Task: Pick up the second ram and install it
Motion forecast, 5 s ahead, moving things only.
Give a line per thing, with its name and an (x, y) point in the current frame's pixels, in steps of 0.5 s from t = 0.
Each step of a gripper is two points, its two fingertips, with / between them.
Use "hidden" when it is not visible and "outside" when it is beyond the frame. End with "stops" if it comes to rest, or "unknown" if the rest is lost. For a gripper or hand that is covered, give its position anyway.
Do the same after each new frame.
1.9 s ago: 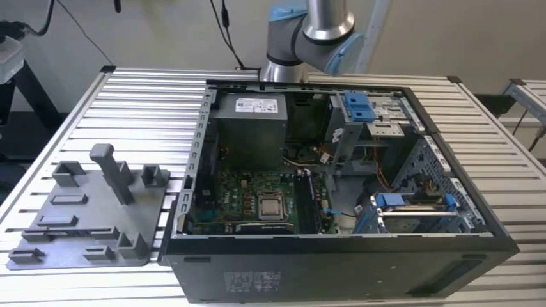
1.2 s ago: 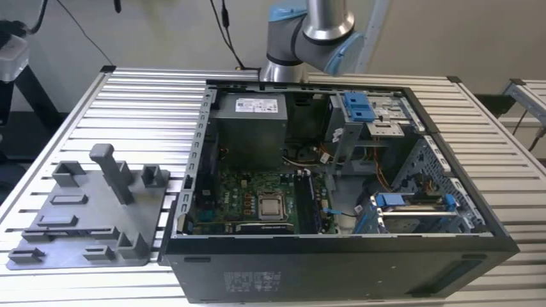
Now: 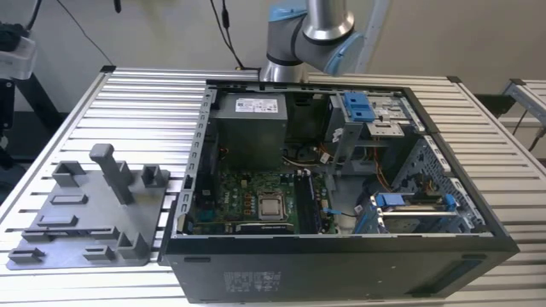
gripper: (3, 166)/(3, 166) (4, 167)/(4, 167) (4, 168)/(4, 168) (5, 169)/(4, 169) (5, 170)/(5, 170) (5, 170)/(5, 170) (5, 170)/(5, 170) (5, 170)/(4, 171) (10, 164)/outside (13, 158)/outside (13, 158)/outside

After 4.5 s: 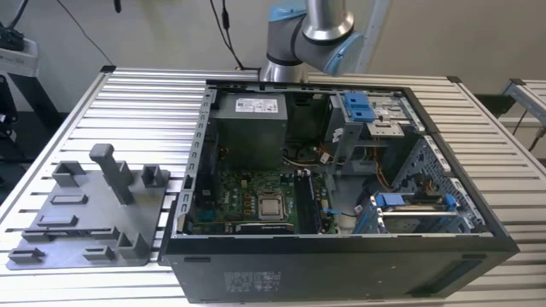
gripper: (13, 158)/outside (13, 158)/outside (13, 158)/outside (18, 161)/outside (21, 164)/(2, 188) (22, 167)/(4, 190) (24, 170)/(7, 193) (27, 172)/(10, 196) (30, 176)/(14, 199) (34, 180)/(18, 203) (37, 183)/(22, 206)

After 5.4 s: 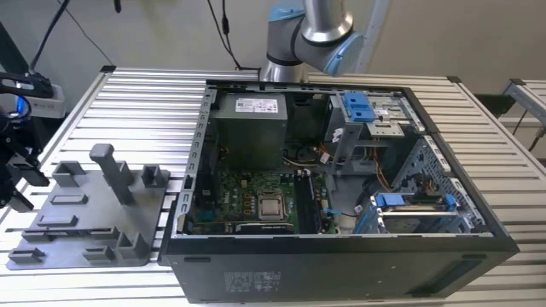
gripper: (39, 185)/(25, 208) (43, 189)/(30, 212) (46, 192)/(33, 215) (49, 195)/(36, 218) (52, 198)/(40, 221) (54, 201)/(42, 224) stops

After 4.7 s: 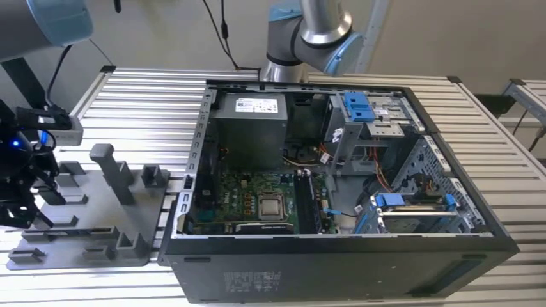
gripper: (56, 204)/(45, 226) (57, 205)/(46, 227) (58, 207)/(47, 229) (60, 209)/(49, 231) (62, 211)/(51, 233) (62, 213)/(51, 235) (61, 215)/(51, 237) (62, 217)/(52, 239) (64, 219)/(54, 240) stops

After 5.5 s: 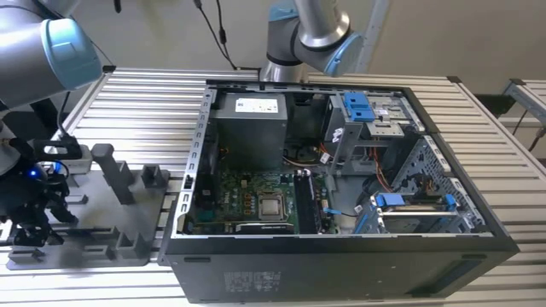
gripper: (66, 222)/(56, 243) (65, 226)/(58, 240) (64, 228)/(59, 237) (63, 228)/(59, 237) (64, 228)/(59, 238) stops

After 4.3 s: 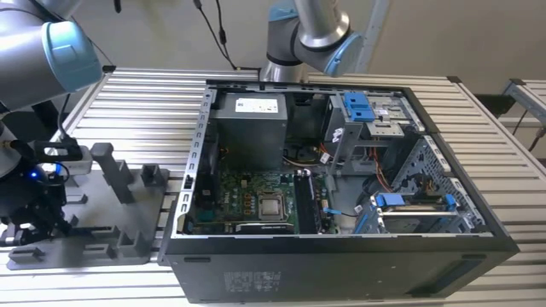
RAM stick: (70, 232) (70, 232) (70, 232) (70, 232) (67, 229) (62, 225) (56, 218) (50, 211) (45, 205) (41, 201) (38, 198)
gripper: (63, 232)/(61, 235) (63, 232)/(62, 235) (63, 232)/(62, 235) (63, 232)/(62, 235) (60, 229)/(59, 232) (54, 224)/(53, 227) (47, 217)/(46, 219) (40, 210)/(39, 212) (34, 204)/(33, 207) (30, 200)/(29, 202) (26, 196)/(25, 198)

